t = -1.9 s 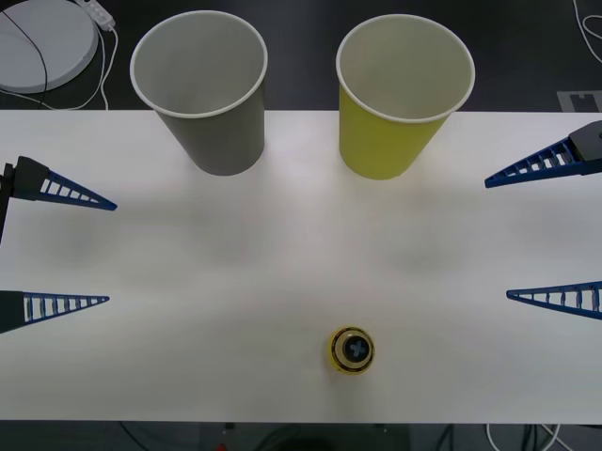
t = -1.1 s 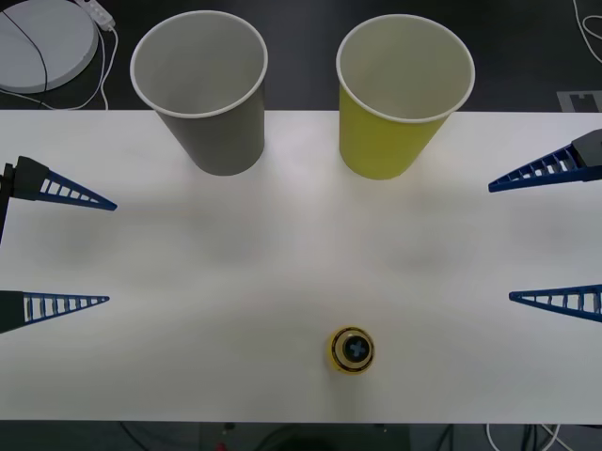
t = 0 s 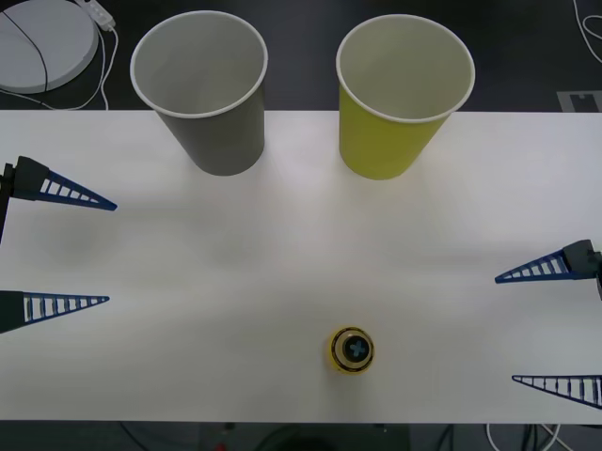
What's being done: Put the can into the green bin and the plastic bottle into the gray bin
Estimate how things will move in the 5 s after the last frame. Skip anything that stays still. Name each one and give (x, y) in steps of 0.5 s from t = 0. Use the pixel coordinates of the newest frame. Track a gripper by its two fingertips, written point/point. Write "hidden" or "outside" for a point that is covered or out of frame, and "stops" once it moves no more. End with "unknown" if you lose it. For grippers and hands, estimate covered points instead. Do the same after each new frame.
robot's right gripper: (518, 374)/(500, 282) (506, 392)/(493, 306) (475, 394)/(467, 313) (441, 406)/(435, 326) (413, 407)/(410, 329) (380, 401)/(380, 325) (363, 403)/(363, 326) (351, 398)/(352, 321) (340, 397)/(342, 320) (333, 395)/(335, 318) (334, 379)/(335, 339)

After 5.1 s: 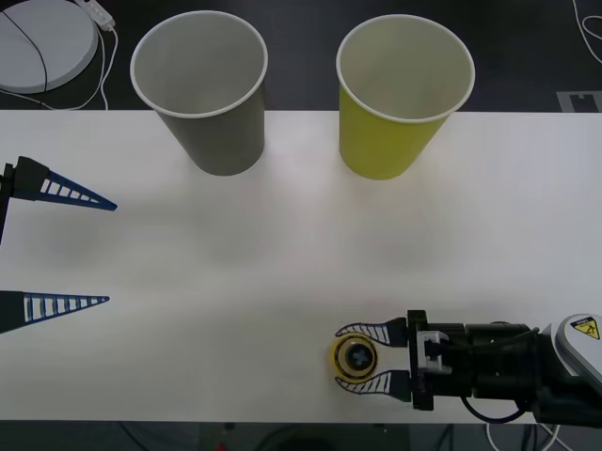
yellow plastic bottle with black cap: (354, 358) (364, 349) (377, 325) (378, 294) (380, 268) (385, 250) (397, 223) (405, 187) (409, 147) (414, 106) (356, 75)
robot's right gripper: (335, 372)/(335, 347) (343, 360)/(343, 344) (357, 332)/(358, 316) (363, 289)/(366, 274) (357, 261)/(362, 248) (360, 240)/(367, 227) (370, 214)/(377, 202) (383, 178)/(390, 166) (386, 138)/(394, 126) (379, 97)/(386, 83) (312, 57)/(321, 44)

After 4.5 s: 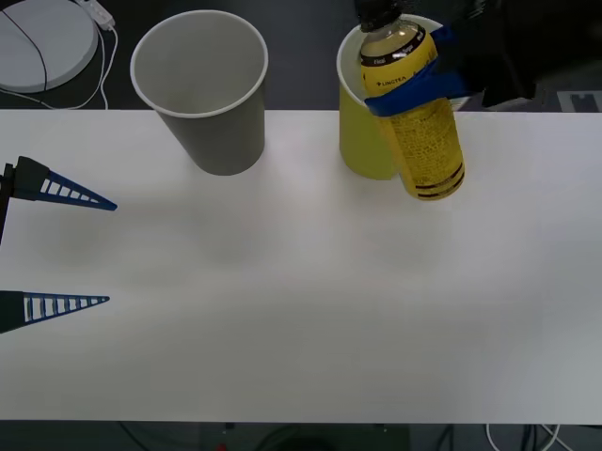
yellow plastic bottle with black cap: (414, 103) (351, 73) (293, 45) (264, 30) (243, 24) (215, 17) (200, 13) (194, 14) (188, 13) (178, 17) (199, 67)
robot's right gripper: (377, 95)/(383, 81) (308, 55)/(316, 42) (257, 28)/(267, 18) (227, 15)/(238, 6) (212, 14)/(224, 5) (185, 1)/outside outside outside outside outside (130, 8)/outside

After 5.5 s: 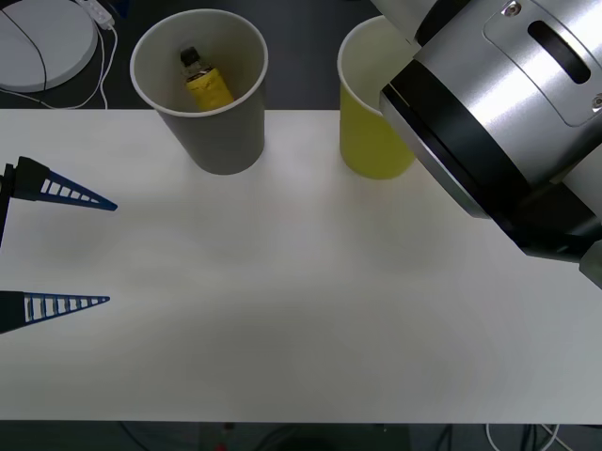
robot's right gripper: (123, 11)/outside (122, 16)/outside (123, 19)/outside (121, 22)/outside (130, 34)/outside (147, 55)/outside (180, 95)/(212, 27) (219, 142)/(243, 66) (276, 201)/(296, 120) (309, 236)/(331, 159) (341, 253)/(356, 174)

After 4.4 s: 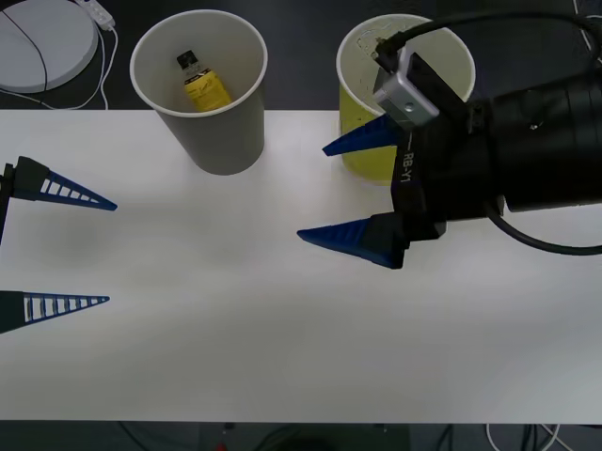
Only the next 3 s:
robot's right gripper: (303, 231)/(325, 153) (336, 251)/(352, 173) (365, 263)/(379, 180) (412, 281)/(416, 192) (445, 300)/(442, 205) (473, 316)/(463, 218) (481, 317)/(470, 218)

